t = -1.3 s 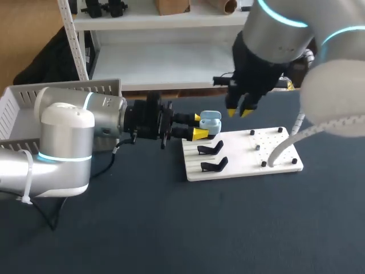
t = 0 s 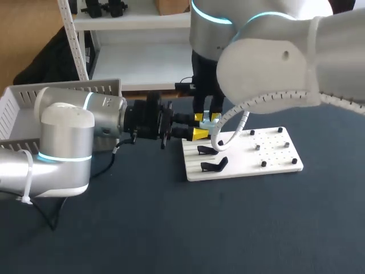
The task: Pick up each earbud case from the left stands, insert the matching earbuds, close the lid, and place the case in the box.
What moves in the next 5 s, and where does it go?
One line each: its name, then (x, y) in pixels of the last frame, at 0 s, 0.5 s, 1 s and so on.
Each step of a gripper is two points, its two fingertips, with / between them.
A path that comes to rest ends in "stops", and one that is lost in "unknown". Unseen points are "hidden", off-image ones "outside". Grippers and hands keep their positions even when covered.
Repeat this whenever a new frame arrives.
robot's right gripper: (204, 119)/(211, 119) (202, 119)/(208, 119) (203, 119)/(209, 119) (203, 121)/(210, 121) (196, 116)/(213, 116) (211, 97)/(246, 104) (215, 107)/(249, 114) (218, 115)/(254, 120) (219, 110)/(256, 115) (218, 94)/(253, 103) (216, 103)/(250, 112)

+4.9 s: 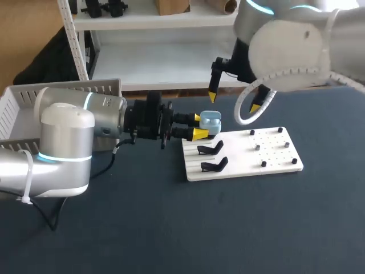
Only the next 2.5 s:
light blue earbud case: (210, 123) (210, 123) (210, 126) (210, 126) (163, 96) (113, 86)
robot's left gripper: (208, 125)/(208, 131) (208, 125)/(208, 131) (208, 125)/(208, 131) (208, 124)/(208, 131) (164, 91)/(164, 98) (101, 84)/(104, 89)
robot's right gripper: (216, 101)/(251, 110) (217, 111)/(251, 118) (218, 115)/(254, 121) (223, 83)/(259, 93) (238, 86)/(271, 100) (239, 87)/(271, 101)

